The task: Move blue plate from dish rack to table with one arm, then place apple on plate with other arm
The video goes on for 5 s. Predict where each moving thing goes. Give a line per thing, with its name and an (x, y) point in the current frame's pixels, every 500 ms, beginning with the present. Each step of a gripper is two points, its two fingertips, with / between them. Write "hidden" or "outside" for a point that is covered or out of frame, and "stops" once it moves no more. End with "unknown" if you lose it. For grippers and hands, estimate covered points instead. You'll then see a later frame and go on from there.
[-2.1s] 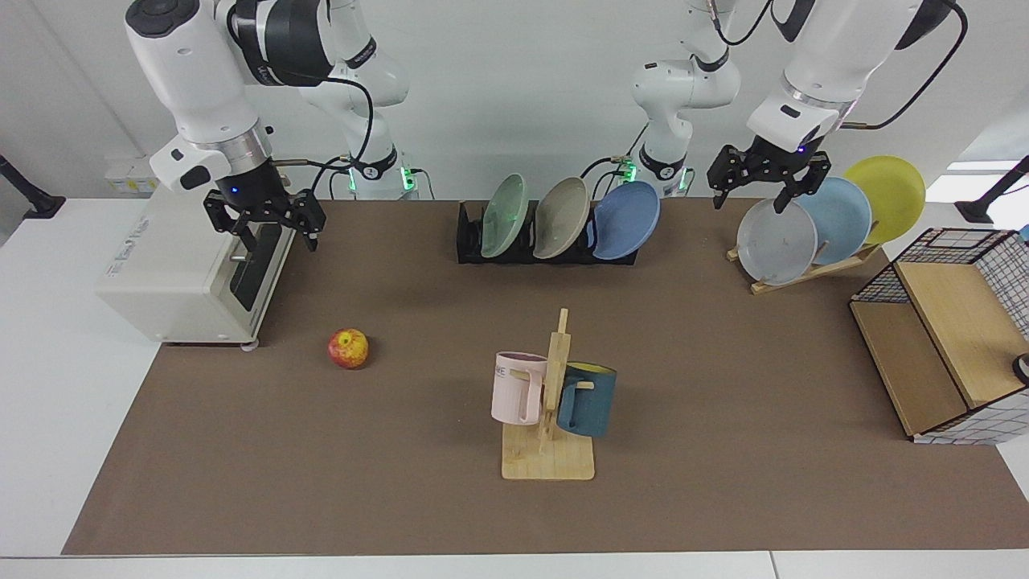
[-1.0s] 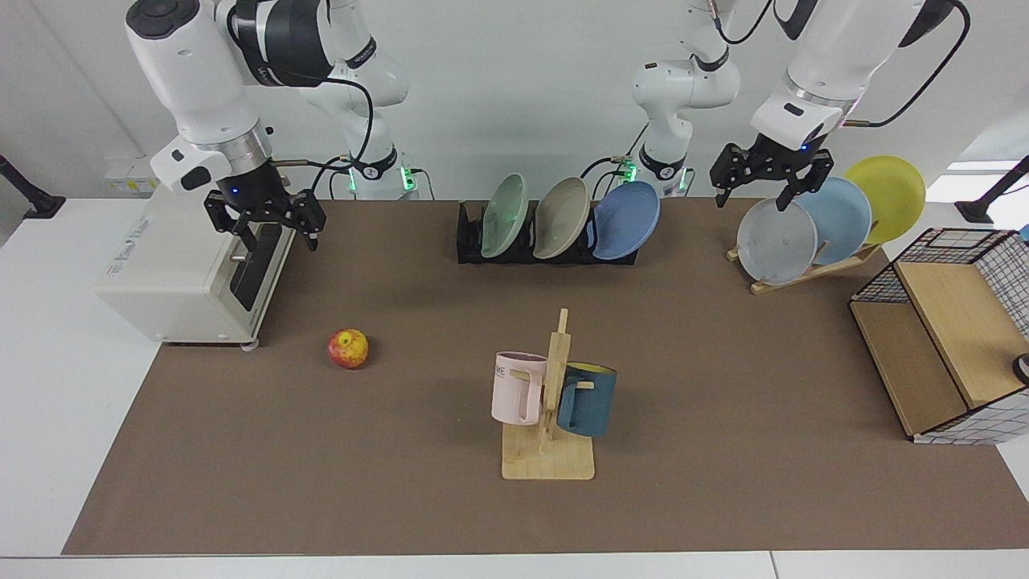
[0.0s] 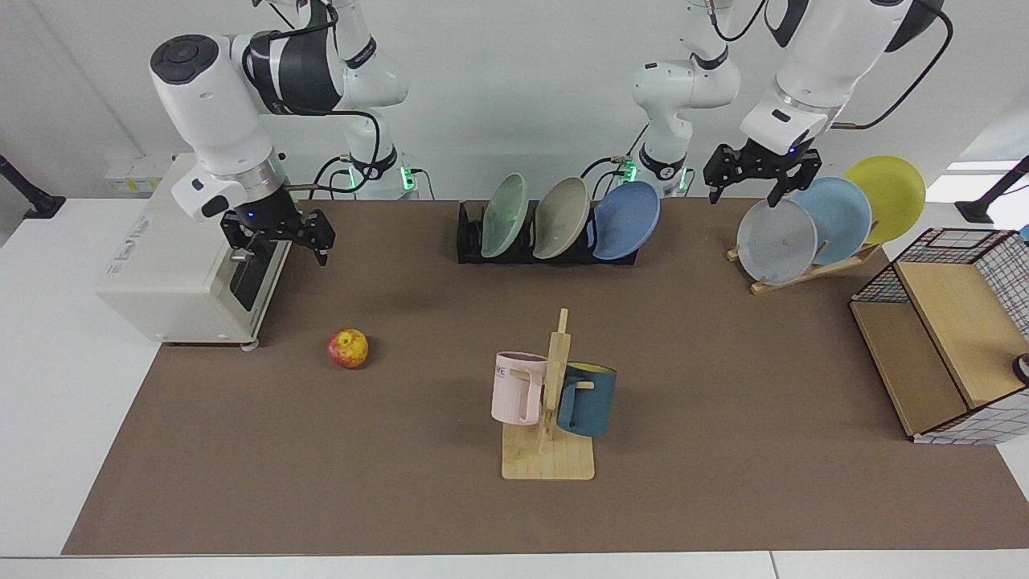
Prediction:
blue plate: (624, 220) (624, 220) (624, 220) (623, 220) (625, 217) (643, 217) (657, 217) (635, 270) (588, 315) (555, 321) (550, 326)
red-yellow apple: (349, 349) (349, 349) (349, 349) (349, 349) (349, 349) (349, 349) (349, 349) (349, 349) (350, 347) (349, 341) (344, 318)
left gripper: (262, 264)/(323, 264) (276, 283)/(334, 283) (287, 302)/(341, 302) (295, 316)/(349, 314) (320, 353)/(371, 348) (322, 358)/(371, 353) (324, 359)/(372, 355) (327, 360)/(373, 355) (329, 358)/(373, 354) (327, 350)/(372, 347) (321, 326)/(368, 325)
right gripper: (712, 203)/(772, 206) (665, 212)/(715, 217) (644, 215)/(690, 222) (639, 212)/(678, 219) (645, 203)/(655, 206) (665, 197)/(675, 200) (681, 197)/(691, 200) (663, 254)/(669, 257) (618, 298)/(622, 303) (586, 301)/(596, 309) (607, 296)/(642, 305)

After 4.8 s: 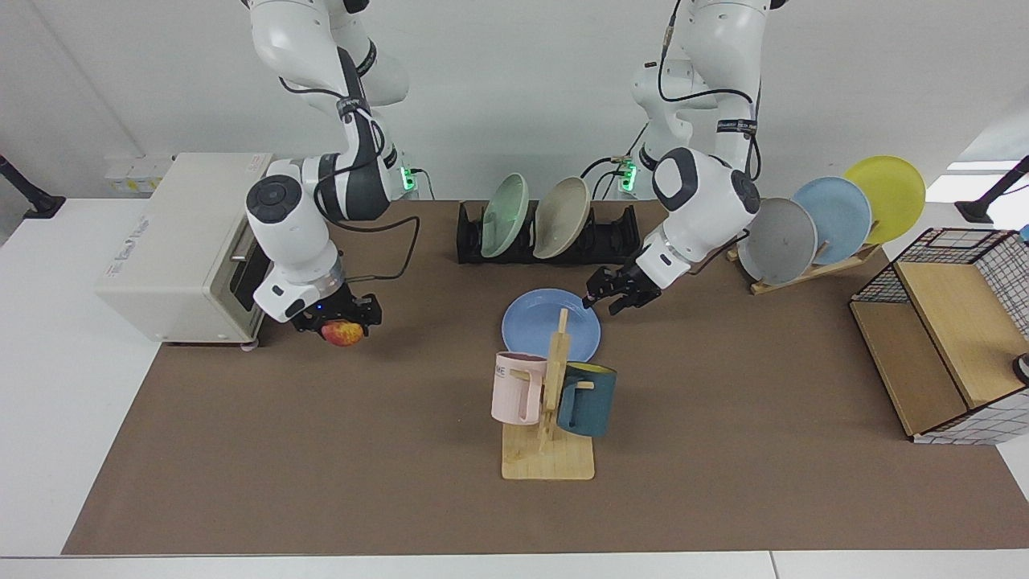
red-yellow apple: (342, 328) (346, 301) (404, 291) (474, 283) (518, 279) (538, 290) (548, 314) stops
left gripper: (320, 336)/(367, 335) (323, 309)/(371, 309) (383, 299)/(429, 301) (454, 291)/(497, 293) (499, 287)/(539, 289) (519, 298)/(559, 299) (531, 322)/(569, 322) (531, 315)/(576, 314) (529, 306)/(580, 303) (457, 302)/(511, 295) (373, 295)/(428, 286)
right gripper: (585, 304)/(613, 314) (642, 283)/(692, 291) (683, 241)/(740, 246) (699, 230)/(758, 234) (706, 224)/(765, 229) (708, 223)/(768, 227) (712, 219)/(773, 224) (717, 217)/(779, 221) stops

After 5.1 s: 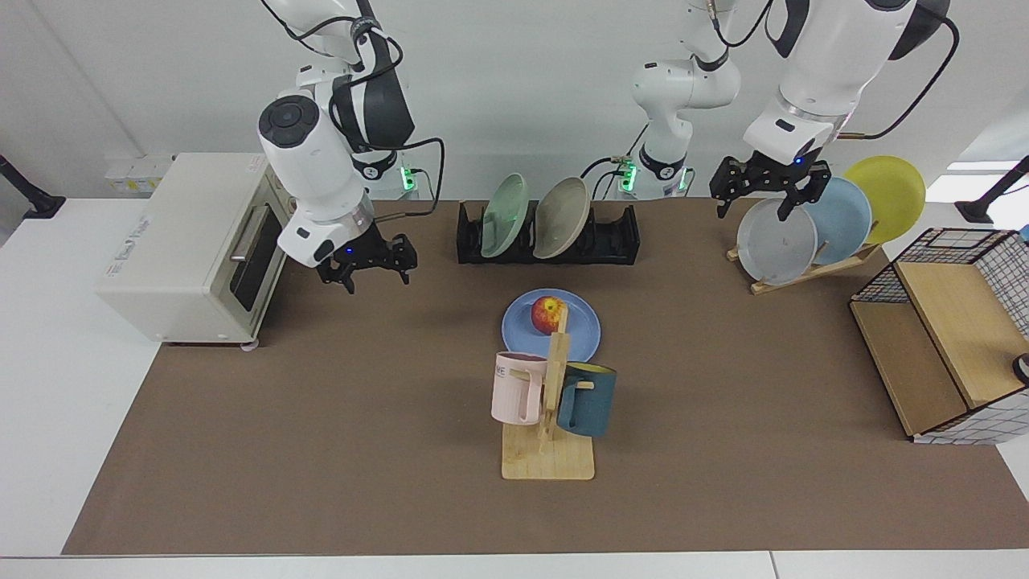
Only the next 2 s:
left gripper: (350, 293)/(407, 283) (284, 264)/(343, 259) (259, 239)/(320, 237) (242, 218)/(305, 216) (241, 220)/(304, 219)

